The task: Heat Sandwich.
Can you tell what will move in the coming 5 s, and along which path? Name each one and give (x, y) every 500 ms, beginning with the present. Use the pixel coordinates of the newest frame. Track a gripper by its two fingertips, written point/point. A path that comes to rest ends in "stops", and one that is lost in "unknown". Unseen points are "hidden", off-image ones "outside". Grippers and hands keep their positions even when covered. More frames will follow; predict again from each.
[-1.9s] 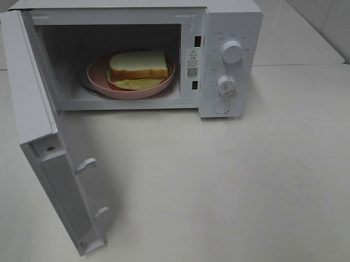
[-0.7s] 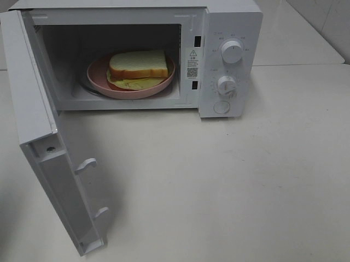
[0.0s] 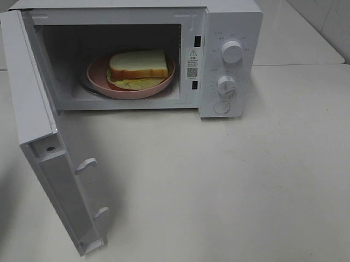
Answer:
white microwave door: (48, 126) (48, 126) (48, 126) (53, 124) (59, 121) (69, 116) (83, 104) (97, 90) (111, 76) (112, 71) (113, 67)
left gripper: outside outside outside (8, 69)/(12, 77) (19, 73)/(22, 82) (30, 76)/(34, 85) (61, 72)/(66, 79) (97, 66)/(102, 72) (133, 61)/(138, 65) (148, 55)/(154, 58) (160, 52)/(166, 55)

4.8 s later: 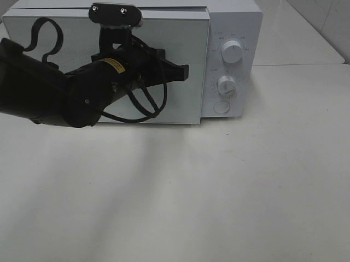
left gripper: (157, 51)/(163, 55) (163, 52)/(170, 55) (170, 53)/(176, 56) (163, 62)/(169, 65) (144, 77)/(151, 81) (124, 93)/(130, 97) (112, 102)/(118, 108) outside outside outside outside

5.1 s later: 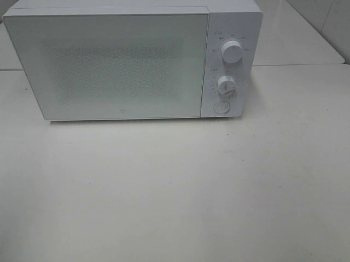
right gripper: outside outside outside outside outside outside outside outside outside (327, 74)/(346, 66) (302, 74)/(326, 68)

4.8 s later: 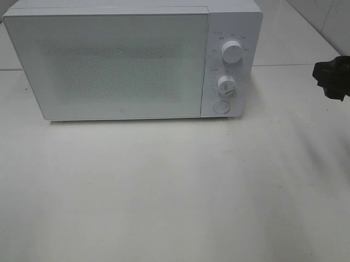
right gripper: (316, 69)/(339, 60) (281, 82)/(306, 81) (250, 91)/(277, 94) (228, 90)/(256, 91) (215, 83)/(244, 85) (209, 84)/(239, 86) (207, 83)/(238, 85) (215, 83)/(234, 85) (217, 83)/(233, 85) (218, 83)/(233, 85) (220, 80)/(232, 88)

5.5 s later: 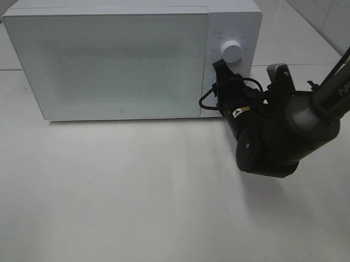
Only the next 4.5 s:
right gripper: (223, 78)/(230, 92) (226, 76)/(226, 93) (229, 76)/(224, 93) (229, 76)/(224, 93) (223, 72)/(216, 99) (218, 69)/(213, 105) (216, 71)/(215, 108) (213, 85)/(224, 120) (211, 94)/(205, 123) (212, 147)/(226, 182)

